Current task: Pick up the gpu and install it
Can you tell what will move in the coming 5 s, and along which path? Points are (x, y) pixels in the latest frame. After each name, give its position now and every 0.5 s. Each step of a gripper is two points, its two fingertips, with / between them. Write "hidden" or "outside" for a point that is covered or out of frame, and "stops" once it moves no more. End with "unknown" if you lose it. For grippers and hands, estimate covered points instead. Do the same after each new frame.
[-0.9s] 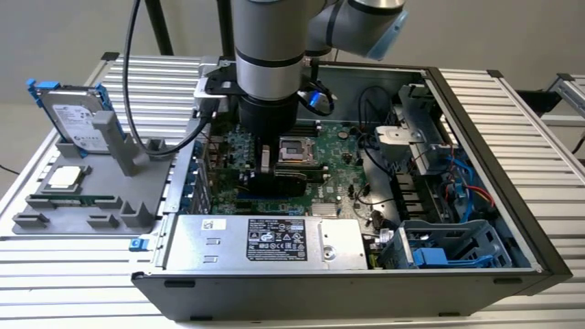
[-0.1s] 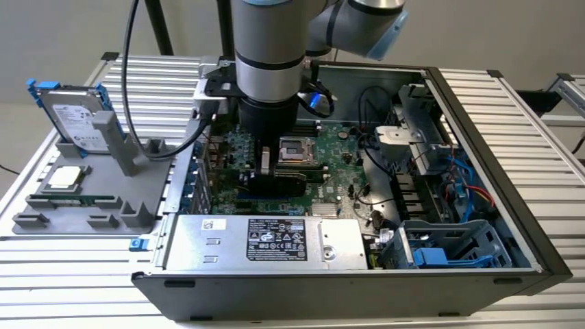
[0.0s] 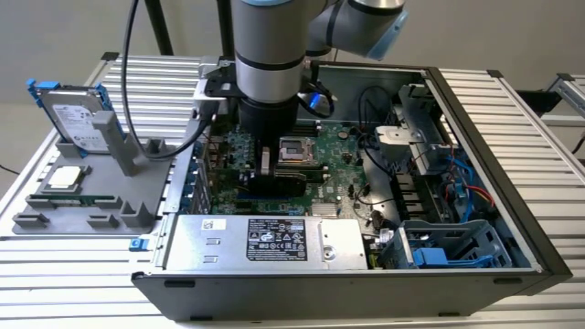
gripper: (265, 182)/(265, 182) (265, 183)/(265, 183) (265, 183)/(265, 183) (265, 183)/(265, 183) (264, 184)/(264, 184) (264, 187)/(264, 187) (264, 188)/(264, 188) (264, 188)/(264, 188) (265, 163)/(263, 205) (265, 154)/(263, 196) (265, 146)/(263, 188)

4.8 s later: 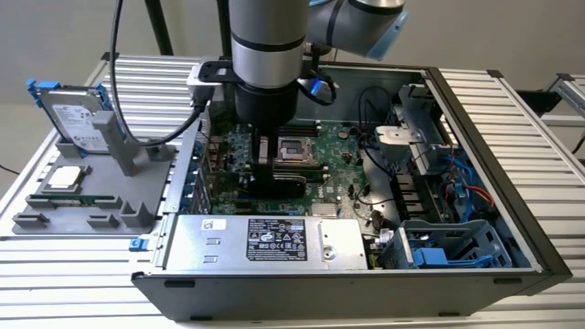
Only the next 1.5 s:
gripper: (265, 148)/(263, 191) (265, 163)/(264, 176) (264, 171)/(264, 171) (264, 171)/(264, 171)

